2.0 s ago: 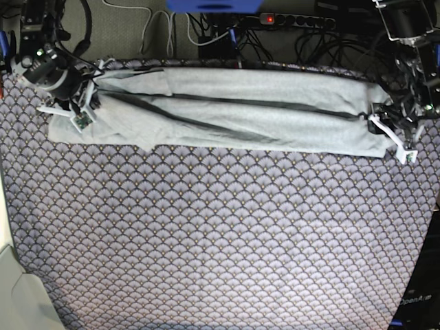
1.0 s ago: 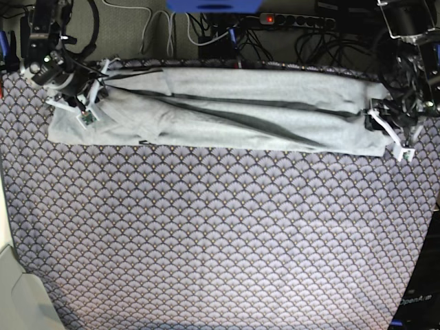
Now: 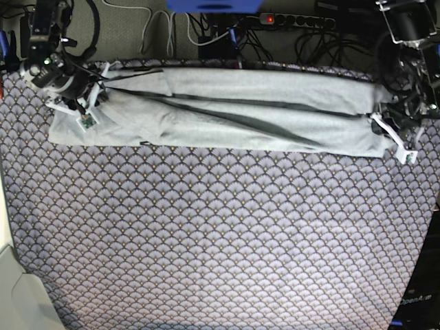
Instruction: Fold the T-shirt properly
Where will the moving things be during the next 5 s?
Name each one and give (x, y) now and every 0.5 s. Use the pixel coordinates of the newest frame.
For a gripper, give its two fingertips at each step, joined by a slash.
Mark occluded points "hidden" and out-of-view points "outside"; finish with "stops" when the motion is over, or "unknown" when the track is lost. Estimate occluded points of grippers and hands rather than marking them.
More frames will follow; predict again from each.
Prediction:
grey T-shirt with black lettering: (217, 110) (207, 111) (183, 112) (173, 112) (169, 112) stops
robot's left gripper: (369, 124)/(366, 124) (351, 136)/(347, 135) (256, 136)/(251, 135) (198, 124)/(194, 123) (178, 132)/(174, 131) (175, 131)/(171, 131) (171, 129)/(167, 128) (177, 129)/(138, 126) (220, 147)/(174, 150) (291, 144)/(254, 163) (307, 137)/(273, 158)
robot's right gripper: (106, 98)/(100, 101) (106, 99)/(100, 103) (106, 102)/(100, 106) (103, 103)/(97, 107) (101, 103)/(96, 107) (100, 103)/(94, 107) (100, 103)/(95, 106) (101, 102)/(95, 106) (100, 103)/(94, 107) (78, 116)/(72, 120) (66, 128)/(59, 131)

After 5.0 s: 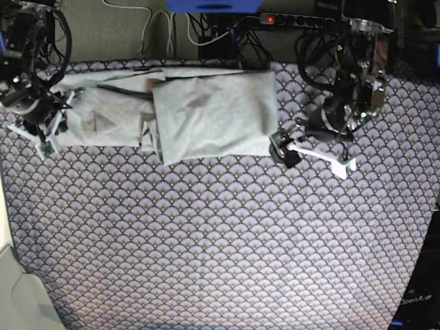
grey T-shirt with black lettering: (169, 112) (169, 112) (169, 112) (169, 112) (169, 112) (169, 112) (169, 112) (169, 112) (169, 112) (176, 114) (193, 114)
robot's left gripper: (307, 137)/(273, 158) (312, 138)/(277, 157) (316, 135)/(281, 155) (318, 134)/(282, 153) (318, 130)/(283, 149) (321, 128)/(287, 148) (321, 129)/(287, 149) (321, 129)/(287, 149) (322, 119)/(289, 140) (316, 119)/(292, 134) (338, 122)/(319, 137)
robot's right gripper: (66, 128)/(59, 131) (55, 123)/(35, 131) (62, 119)/(42, 123) (69, 112)/(51, 113) (65, 114)/(46, 116) (65, 117)/(47, 117) (66, 118)/(48, 118) (70, 111)/(60, 111) (65, 114)/(63, 114) (78, 123)/(75, 124) (143, 120)/(140, 122)

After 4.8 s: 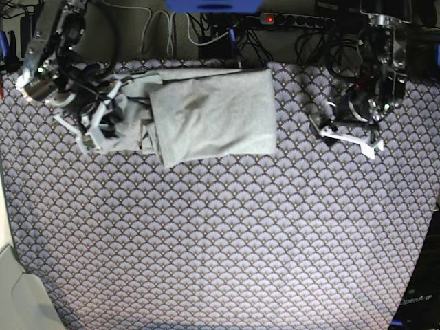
grey T-shirt with black lettering: (188, 114) (201, 114) (207, 114) (210, 114) (214, 113) (219, 112) stops
robot's left gripper: (332, 120)/(312, 134) (344, 121)/(325, 136) (377, 115)/(360, 131) (380, 114)/(363, 131) (379, 109)/(362, 126) (383, 101)/(365, 117) (389, 93)/(372, 109) (388, 94)/(371, 110) (388, 93)/(371, 110) (362, 90)/(343, 104) (362, 81)/(344, 95)
robot's right gripper: (120, 118)/(117, 120) (172, 129)/(169, 131) (189, 127)/(187, 129) (182, 143)/(180, 146) (223, 122)/(221, 125) (253, 108)/(251, 111) (258, 114)/(256, 117) (270, 115)/(266, 119) (291, 124)/(276, 148) (221, 135)/(216, 143) (265, 126)/(264, 128)

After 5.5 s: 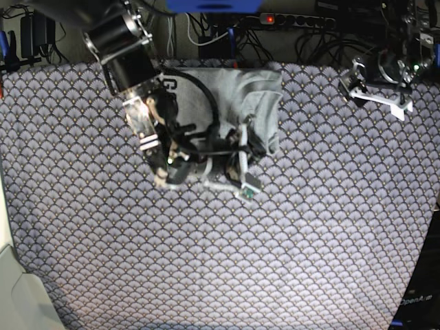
grey T-shirt with black lettering: (221, 111) (221, 111) (221, 111) (221, 111) (221, 111) (221, 111) (221, 111) (221, 111) (221, 113) (221, 127) (219, 134)
robot's left gripper: (360, 79)/(342, 94) (312, 72)/(296, 80) (290, 89)/(266, 104) (292, 87)/(263, 106) (288, 84)/(261, 103) (282, 88)/(267, 99) (274, 88)/(258, 98) (272, 87)/(260, 94) (270, 96)/(262, 102) (277, 148)/(269, 154) (255, 193)/(246, 198)
robot's right gripper: (261, 150)/(260, 152) (222, 173)/(221, 175) (187, 164)/(186, 166) (183, 160)/(182, 162) (183, 160)/(182, 162) (183, 160)/(182, 161) (183, 156)/(182, 157) (183, 156)/(182, 157) (181, 159)/(181, 160) (149, 176)/(148, 177) (148, 152)/(147, 153)

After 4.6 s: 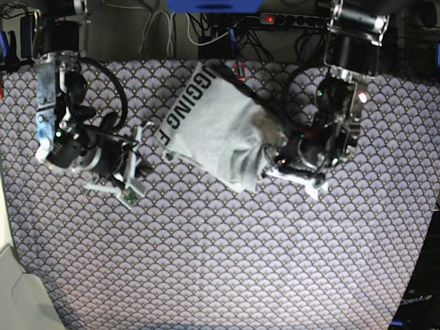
grey T-shirt with black lettering: (221, 129) (219, 135) (218, 137) (218, 137) (217, 144) (212, 150) (211, 150) (210, 150) (210, 150) (208, 147) (208, 145)
robot's left gripper: (275, 155)/(267, 160) (253, 195)/(244, 200) (291, 198)/(283, 204) (271, 120)/(264, 127) (251, 155)/(244, 162) (254, 174)/(246, 181) (365, 128)/(359, 138) (368, 99)/(361, 109) (371, 92)/(364, 101) (370, 87)/(363, 97) (371, 87)/(364, 97)
robot's right gripper: (150, 171)/(148, 172) (146, 149)/(145, 150) (134, 154)/(133, 155) (138, 162)/(137, 163) (165, 118)/(164, 120) (148, 113)/(147, 114) (170, 130)/(169, 131) (222, 117)/(221, 118) (198, 120)/(197, 121) (209, 160)/(208, 161) (227, 153)/(226, 154)

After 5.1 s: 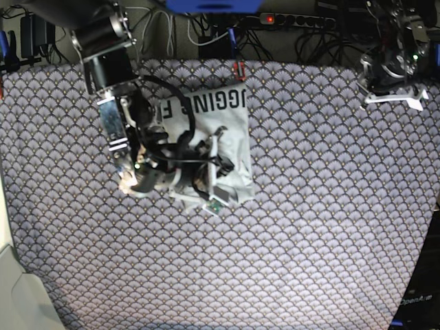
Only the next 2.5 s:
robot's left gripper: (371, 87)/(364, 97) (371, 85)/(364, 94) (380, 80)/(372, 89) (391, 41)/(382, 47) (338, 5)/(337, 5) outside
robot's right gripper: (230, 164)/(229, 165) (237, 162)/(236, 163) (251, 161)/(251, 162) (132, 151)/(131, 152) (56, 52)/(55, 53) outside

